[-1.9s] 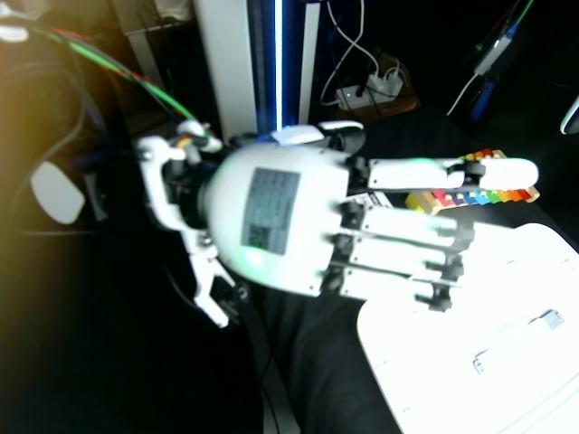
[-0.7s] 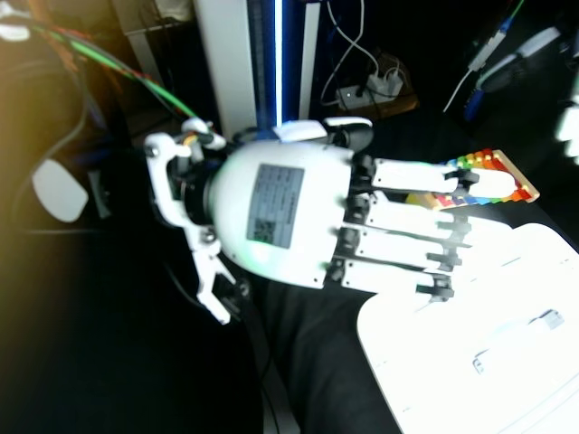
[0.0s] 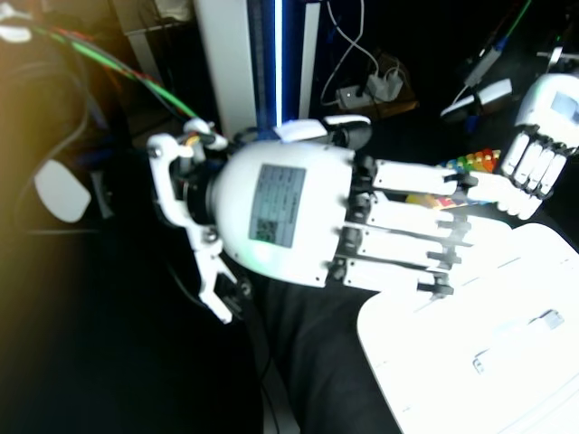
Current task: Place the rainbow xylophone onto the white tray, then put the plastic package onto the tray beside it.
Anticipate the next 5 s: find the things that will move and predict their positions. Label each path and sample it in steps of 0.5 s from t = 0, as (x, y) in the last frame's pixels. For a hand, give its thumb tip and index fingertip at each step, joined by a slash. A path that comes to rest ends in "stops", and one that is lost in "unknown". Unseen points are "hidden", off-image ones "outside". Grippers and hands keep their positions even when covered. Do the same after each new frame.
rainbow xylophone: (472, 184) (472, 184) (472, 184) (472, 184) (474, 184) (472, 182) (472, 176) (503, 165) (560, 186) (577, 246) (574, 283)
left robot hand: (369, 122)/(512, 188) (370, 120)/(512, 188) (370, 120)/(511, 187) (370, 120)/(510, 186) (372, 121)/(511, 186) (372, 121)/(508, 189) (372, 123)/(504, 192) (373, 125)/(504, 195) (374, 126)/(502, 192) (382, 101)/(532, 155) (395, 108)/(536, 140)
right robot hand: (441, 115)/(489, 197) (433, 123)/(470, 208) (428, 127)/(461, 212) (425, 133)/(455, 213) (434, 148)/(456, 209) (435, 152)/(458, 207) (434, 146)/(459, 205) (464, 133)/(496, 199) (509, 163)/(559, 223) (530, 219)/(577, 285) (519, 250)/(577, 321)

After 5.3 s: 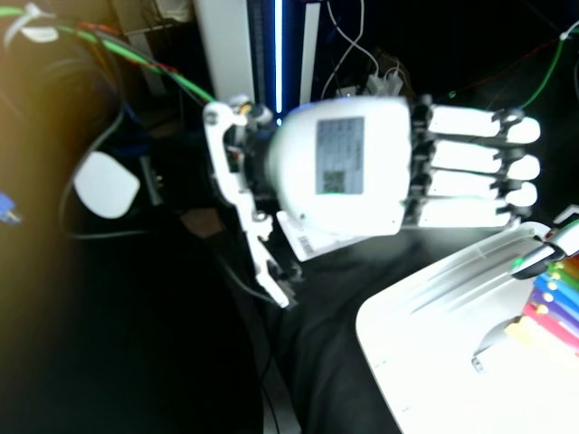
rainbow xylophone: (571, 308) (560, 311) (555, 313) (548, 320) (544, 325) stops
left robot hand: (404, 113)/(539, 130) (414, 109)/(542, 109) (417, 108)/(545, 101) (418, 107)/(549, 98) (416, 107)/(551, 90) (411, 120)/(529, 122) (397, 138)/(480, 158) (378, 154)/(430, 178) (361, 177)/(408, 206) (348, 194)/(388, 218) (341, 203)/(382, 232)
right robot hand: (511, 272)/(577, 346) (501, 276)/(577, 362) (497, 278)/(576, 368) (502, 288)/(577, 372) (517, 279)/(577, 364) (527, 243)/(577, 325) (534, 204)/(577, 282) (540, 175)/(577, 252) (529, 168)/(577, 248) (518, 166)/(577, 246) (510, 165)/(577, 246)

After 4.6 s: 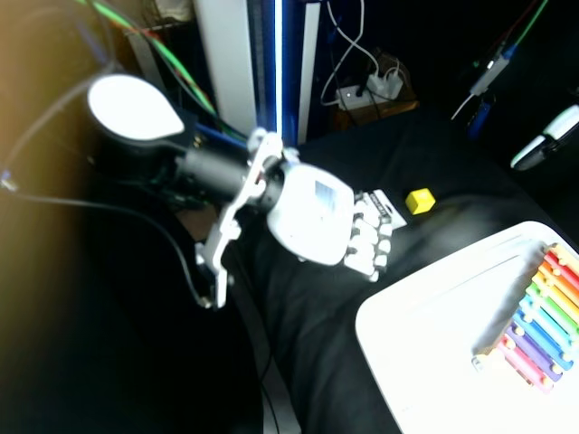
white plastic package: (340, 222) (340, 222) (340, 222) (340, 222) (340, 222) (339, 223) (336, 223) (332, 223) (333, 226) (342, 228) (357, 227)
left robot hand: (347, 199)/(387, 222) (339, 204)/(381, 235) (332, 209)/(376, 245) (331, 211)/(372, 248) (330, 214)/(369, 250) (330, 217)/(365, 249) (331, 218)/(361, 243) (332, 219)/(357, 237) (336, 221)/(358, 236) (347, 220)/(369, 235) (365, 215)/(390, 229)
right robot hand: (512, 165)/(577, 246) (510, 164)/(577, 246) (508, 164)/(577, 246) (505, 165)/(577, 247) (501, 166)/(577, 247) (499, 167)/(577, 248) (497, 168)/(577, 248) (496, 169)/(577, 249) (493, 170)/(577, 248) stops

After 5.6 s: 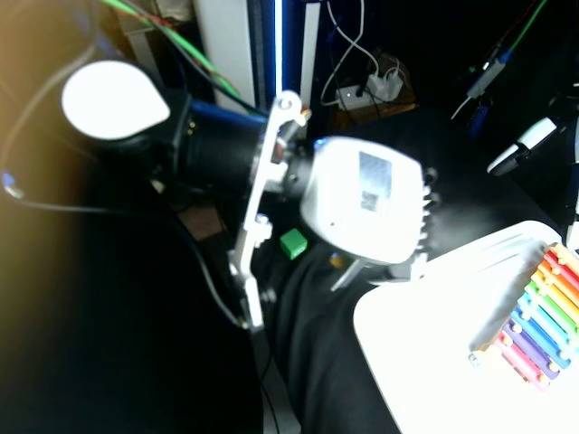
white plastic package: (375, 225) (423, 226) (479, 255) (475, 273) (455, 284) (439, 278) (422, 278) (421, 280) (422, 281) stops
left robot hand: (387, 209)/(416, 222) (441, 206)/(474, 220) (496, 238)/(527, 253) (489, 259)/(518, 278) (462, 270)/(489, 293) (441, 269)/(468, 294) (422, 267)/(469, 320) (409, 256)/(512, 325) (412, 209)/(537, 247) (420, 154)/(557, 147) (427, 98)/(577, 47)
right robot hand: (489, 172)/(570, 249) (488, 171)/(568, 250) (484, 167)/(565, 249) (480, 167)/(562, 247) (480, 166)/(559, 244) (480, 166)/(565, 250) (479, 167)/(561, 250) (477, 167)/(557, 250) outside outside outside

